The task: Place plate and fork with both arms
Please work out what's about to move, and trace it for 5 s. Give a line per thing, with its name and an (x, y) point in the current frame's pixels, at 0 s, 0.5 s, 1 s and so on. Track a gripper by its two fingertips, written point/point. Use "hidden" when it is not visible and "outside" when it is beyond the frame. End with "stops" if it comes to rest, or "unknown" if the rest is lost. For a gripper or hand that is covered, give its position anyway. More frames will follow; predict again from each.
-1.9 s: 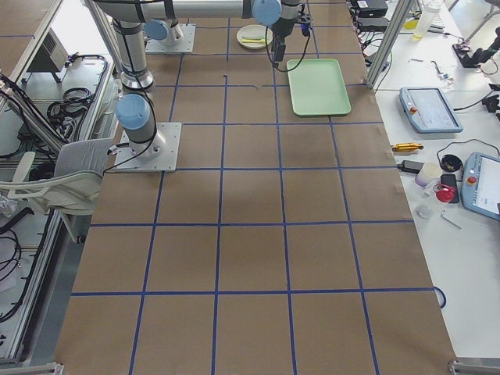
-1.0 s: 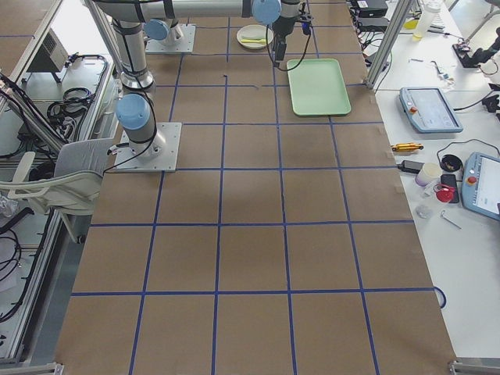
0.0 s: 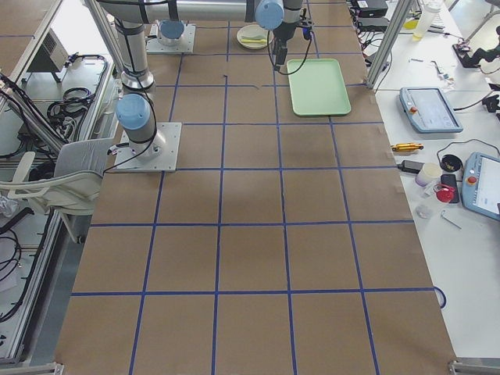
white round plate: (255, 37) (255, 37) (255, 37) (255, 37) (260, 34) (265, 31) (286, 39) (313, 50) (320, 69) (320, 77) (319, 79)
yellow plastic fork: (254, 41) (254, 41) (254, 41) (254, 41) hidden hidden hidden (317, 59) (319, 74) (319, 82) (318, 85)
pale green spoon: (252, 37) (252, 37) (252, 37) (252, 37) hidden hidden hidden (314, 53) (316, 69) (316, 77) (315, 79)
robot's left gripper: outside (255, 5)/(256, 11) (250, 18)/(250, 21) (250, 25)/(250, 27) (252, 26)/(252, 26) (263, 19)/(263, 19) (280, 19)/(280, 19) (303, 37)/(303, 37) (310, 62)/(311, 62) (309, 70)/(309, 70) (308, 69)/(311, 70)
robot's right gripper: (275, 55)/(276, 70) (275, 61)/(276, 75) (273, 63)/(274, 77) (271, 65)/(272, 80) (272, 67)/(273, 81) (273, 67)/(274, 81) (272, 68)/(273, 82) (270, 70)/(271, 85) (270, 70)/(271, 84) (270, 70)/(271, 84) (274, 69)/(275, 83)

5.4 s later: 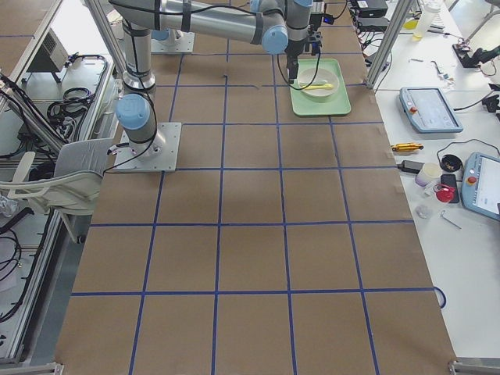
robot's left gripper: (307, 51)/(313, 55) (295, 22)/(296, 30) (283, 11)/(283, 21) (279, 13)/(278, 23) (277, 16)/(277, 25) (277, 15)/(276, 24) (278, 13)/(277, 22) (278, 12)/(277, 21) stops
robot's right gripper: (289, 68)/(291, 83) (310, 67)/(312, 82) (315, 75)/(317, 84) (316, 83)/(317, 88) (314, 85)/(315, 91) (314, 84)/(316, 91) (314, 85)/(315, 91) (314, 86)/(315, 90) (313, 85)/(314, 90) (315, 83)/(315, 85) (322, 84)/(322, 85)

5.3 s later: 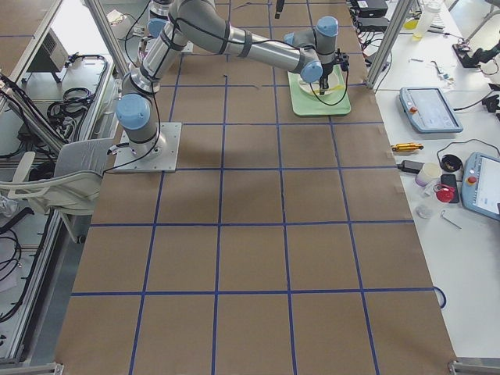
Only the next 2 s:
yellow plastic fork: (321, 90) (321, 96) (321, 103) (320, 108) (320, 108)
robot's left gripper: (277, 8)/(277, 17) (277, 8)/(277, 17) (278, 5)/(278, 15) outside/(277, 8) outside/(277, 5)
robot's right gripper: (321, 94)/(322, 95) (316, 97)/(317, 102) (314, 84)/(317, 97) (296, 66)/(298, 79) (279, 50)/(281, 64)

